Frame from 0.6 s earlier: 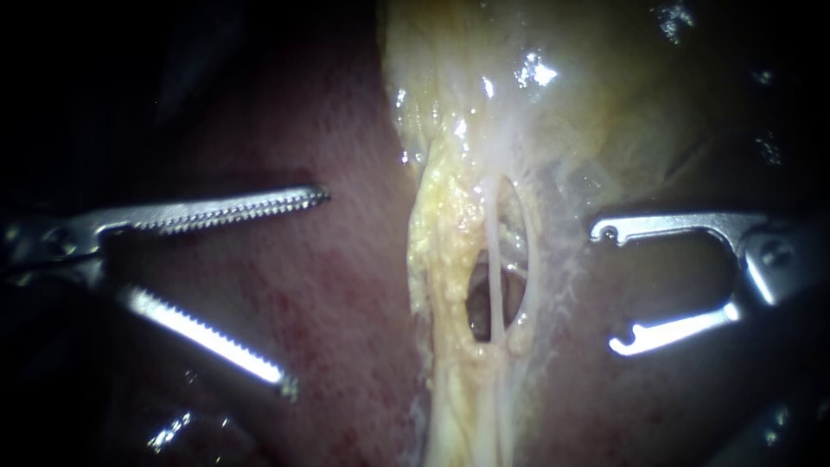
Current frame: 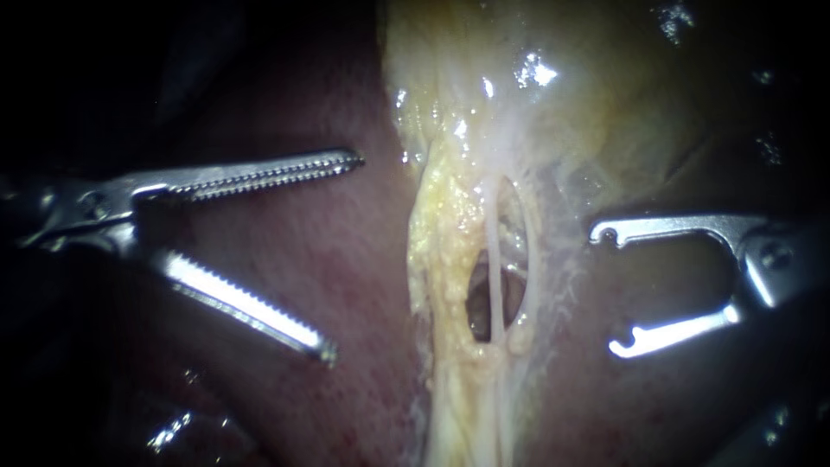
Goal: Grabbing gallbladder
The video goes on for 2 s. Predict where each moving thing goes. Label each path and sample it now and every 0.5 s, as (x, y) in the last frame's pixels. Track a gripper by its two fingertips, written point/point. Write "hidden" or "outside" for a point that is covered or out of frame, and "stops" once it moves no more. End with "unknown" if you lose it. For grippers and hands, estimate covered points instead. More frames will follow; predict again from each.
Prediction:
left gripper: (361, 160)/(333, 355) (397, 111)/(394, 268) (447, 91)/(458, 223) (450, 119)/(467, 163) (444, 141)/(456, 158)

